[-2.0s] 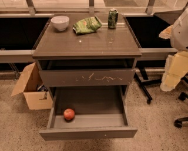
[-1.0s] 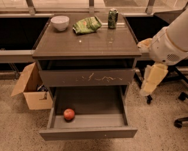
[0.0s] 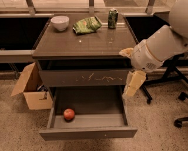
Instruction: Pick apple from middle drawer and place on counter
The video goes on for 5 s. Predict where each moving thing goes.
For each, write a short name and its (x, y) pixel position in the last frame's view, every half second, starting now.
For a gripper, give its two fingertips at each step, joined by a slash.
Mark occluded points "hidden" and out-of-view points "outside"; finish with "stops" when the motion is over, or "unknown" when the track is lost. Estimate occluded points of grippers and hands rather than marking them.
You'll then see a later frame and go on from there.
robot gripper with yellow fingers: (125, 98)/(120, 53) (108, 103)/(103, 61) (99, 106)/(95, 66) (95, 109)/(90, 72) (86, 114)/(82, 80) (84, 115)/(80, 82) (82, 115)/(79, 84) (77, 117)/(77, 89) (72, 119)/(74, 93) (72, 120)/(74, 95) (70, 122)/(73, 98)

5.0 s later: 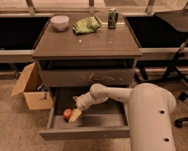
red apple: (69, 114) (69, 114) (69, 114) (70, 113) (74, 111) (78, 110) (77, 108) (72, 102) (71, 98) (76, 88) (85, 72)
robot gripper with yellow fingers: (70, 122)/(73, 98) (68, 122)/(70, 102) (65, 123)/(67, 106) (66, 120)/(66, 107) (71, 118)/(70, 105) (75, 117)/(74, 103) (73, 116)/(72, 102) (68, 110)/(66, 94) (66, 107)/(65, 91) (70, 97)/(70, 80) (78, 80)/(80, 63)

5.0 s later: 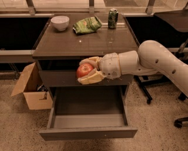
red apple: (85, 72) (86, 71) (93, 63) (102, 50) (106, 42) (106, 37) (106, 34) stops
robot gripper with yellow fingers: (78, 80)/(80, 63) (79, 79)/(81, 62) (85, 70)/(88, 55) (94, 55)/(98, 42) (98, 45)/(101, 35) (99, 39)/(102, 31) (98, 34)/(102, 28) (97, 33)/(100, 28) stops

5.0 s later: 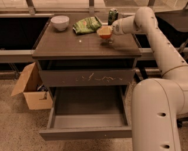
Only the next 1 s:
robot gripper with yellow fingers: (98, 32)/(100, 27) (100, 31)/(103, 25) (102, 29)/(105, 23)

